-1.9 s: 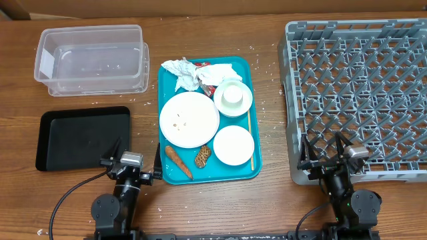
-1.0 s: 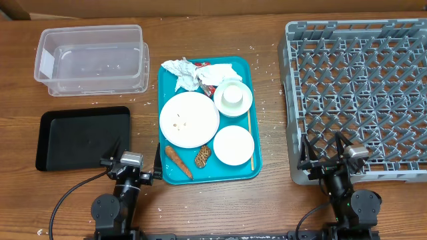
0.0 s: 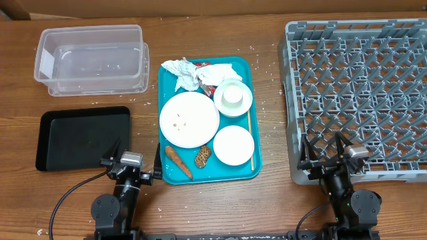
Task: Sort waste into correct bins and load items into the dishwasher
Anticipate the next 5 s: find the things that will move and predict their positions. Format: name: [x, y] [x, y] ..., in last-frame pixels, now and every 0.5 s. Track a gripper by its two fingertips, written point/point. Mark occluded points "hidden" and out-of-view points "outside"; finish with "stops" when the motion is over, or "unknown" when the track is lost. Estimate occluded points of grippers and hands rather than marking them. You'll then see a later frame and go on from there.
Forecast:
white cup: [232, 94] [232, 94] [232, 94] [232, 94] [232, 94] [232, 94] [232, 94] [232, 94] [232, 94] [239, 74] [318, 78]
robot's right gripper: [303, 137]/[335, 132] [308, 138]/[341, 124] [349, 157]/[386, 133] [314, 50]/[351, 31] [225, 58]/[258, 44] [219, 81]/[250, 74] [219, 95]/[248, 93] [219, 94]/[246, 93] [222, 102]/[243, 101] [235, 64]/[258, 64] [362, 26]/[382, 39]

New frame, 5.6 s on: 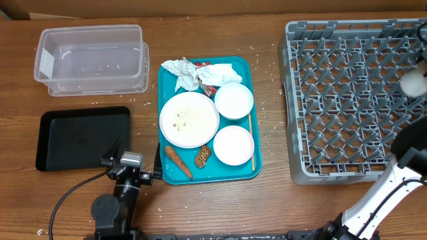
white bowl: [234, 101] [234, 101] [234, 101] [234, 101] [234, 101] [235, 100] [237, 98] [269, 74] [316, 51] [340, 43] [346, 50]
robot's right gripper: [419, 62]/outside [408, 55]/outside [387, 48]/[408, 71] [287, 48]/[314, 58] [219, 89]/[239, 87] [214, 105]/[224, 104] [220, 98]/[220, 98] [278, 44]/[278, 44] [352, 30]/[352, 30] [344, 38]/[344, 38] [368, 40]/[368, 46]

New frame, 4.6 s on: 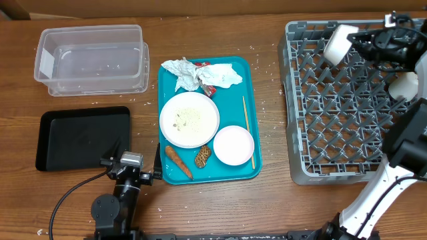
white bowl: [340, 44] [346, 52] [346, 60] [346, 61] [348, 66] stops
pale pink bowl: [234, 145] [234, 145] [234, 145] [234, 145] [234, 145] [234, 145] [234, 145] [234, 145] [235, 146] [237, 145] [239, 139]
robot's right gripper: [349, 38]/[349, 39] [372, 41]/[372, 48] [377, 41]/[390, 54] [349, 53]/[352, 54] [363, 65]/[363, 65] [320, 53]/[330, 58] [230, 119]/[254, 117] [215, 135]/[239, 136] [219, 135]/[234, 137] [217, 143]/[227, 144] [219, 139]/[219, 139]

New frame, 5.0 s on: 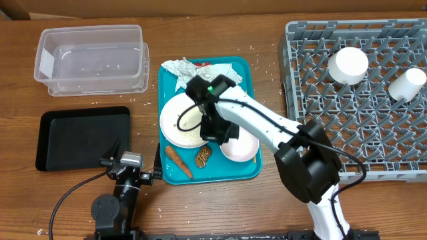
pale pink bowl: [239, 142] [255, 107] [296, 97] [337, 87] [356, 90] [356, 104] [356, 113] stops
robot's right gripper: [220, 141]/[220, 141] [262, 76]/[262, 77] [348, 58]/[348, 58] [356, 71]/[356, 72] [372, 79]/[372, 82] [389, 94]/[391, 99] [363, 82]/[369, 88] [248, 87]/[281, 88] [247, 108]/[258, 107] [245, 118]/[256, 117] [246, 119]/[255, 118]

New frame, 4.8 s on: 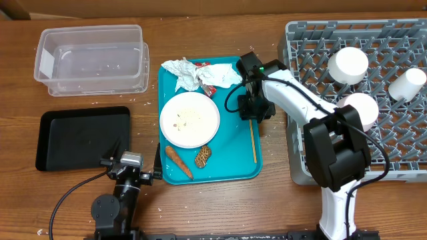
wooden chopstick: [251, 127] [251, 127] [251, 127] [251, 127] [251, 127] [251, 127] [250, 122] [248, 116] [242, 113] [235, 115] [234, 116]
robot's right gripper: [245, 119]/[255, 118] [250, 123]/[259, 123] [252, 121]/[258, 120] [238, 123]/[247, 122] [239, 118]/[250, 115] [240, 118]/[252, 116] [240, 120]/[249, 118] [246, 123]/[246, 123] [284, 59]/[284, 59] [294, 59]/[305, 61] [245, 96]/[256, 102]

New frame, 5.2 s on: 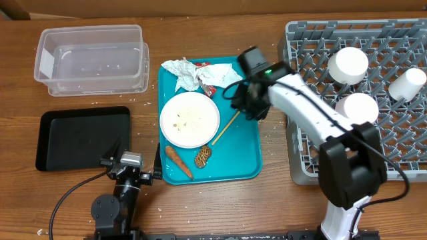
wooden chopstick: [234, 116] [234, 116] [236, 118] [250, 106] [288, 64] [318, 51] [301, 65] hidden hidden hidden hidden
robot's left gripper: [121, 138]/[157, 144] [121, 138]/[157, 144] [121, 138]/[157, 144] [121, 138]/[157, 144] [121, 138]/[157, 144] [121, 138]/[157, 144] [121, 138]/[157, 144] [121, 138]/[157, 144] [121, 138]/[157, 144] [121, 138]/[157, 144] [139, 133]/[174, 150]
robot's right gripper: [234, 108]/[245, 114] [233, 113]/[244, 119] [236, 113]/[244, 118] [242, 103]/[242, 104] [315, 39]/[315, 39] [313, 48]/[313, 48] [296, 59]/[312, 58] [286, 45]/[315, 48] [242, 48]/[268, 45] [254, 41]/[281, 41] [268, 37]/[300, 36]

